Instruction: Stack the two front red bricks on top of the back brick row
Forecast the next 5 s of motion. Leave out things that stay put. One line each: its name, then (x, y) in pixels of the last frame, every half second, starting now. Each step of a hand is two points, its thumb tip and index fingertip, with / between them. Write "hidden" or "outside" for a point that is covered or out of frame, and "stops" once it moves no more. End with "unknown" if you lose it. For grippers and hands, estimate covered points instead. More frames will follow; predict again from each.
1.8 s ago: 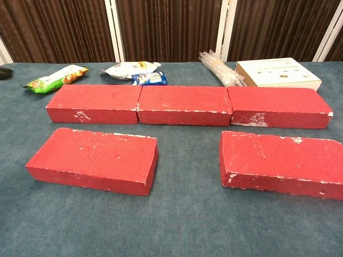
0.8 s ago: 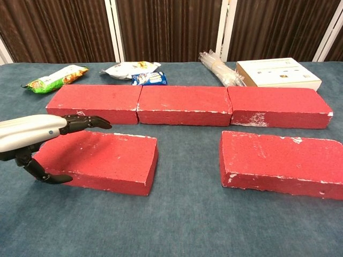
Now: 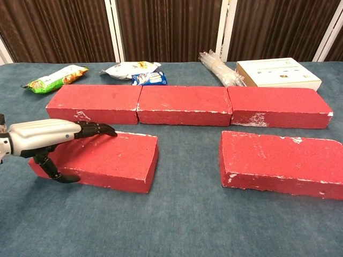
red brick: (96, 158) (94, 153) (95, 107) (113, 71) (131, 78) (132, 87) (131, 90) stops
left robot hand: (80, 179)/(117, 135) (78, 172)/(114, 128) (82, 129)/(112, 82) (105, 88)/(126, 49) (123, 93)/(143, 59) (125, 102)/(144, 68) (124, 103)/(144, 69) (123, 104)/(143, 70) (123, 104)/(143, 69) (122, 103)/(143, 69) (119, 98)/(138, 59)

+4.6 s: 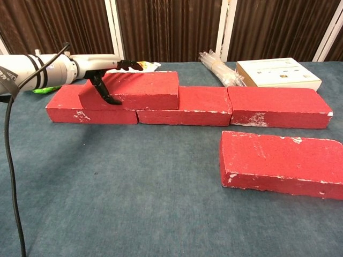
red brick: (287, 165) (287, 165) (287, 165) (287, 165) (287, 166) (284, 133) (250, 75) (238, 74) (236, 84) (234, 89) (234, 90)
left robot hand: (122, 103)/(143, 70) (118, 97)/(137, 56) outside outside outside outside outside outside outside outside outside
right robot hand: outside outside outside (283, 191)/(260, 127) (263, 189)/(245, 132) (258, 156)/(242, 100) (229, 97)/(214, 48) (218, 92)/(206, 51) (215, 101)/(203, 63) (213, 105)/(201, 67) (212, 107)/(199, 69)

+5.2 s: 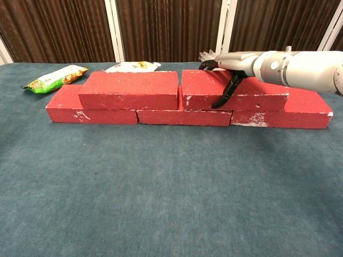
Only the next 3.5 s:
right robot hand: (212, 107)/(199, 69) (216, 108)/(199, 70) (214, 106)/(200, 66) (255, 78)/(241, 34) (307, 84)/(302, 69) (287, 100)/(280, 81) (281, 101)/(273, 79) (291, 93)/(282, 53)

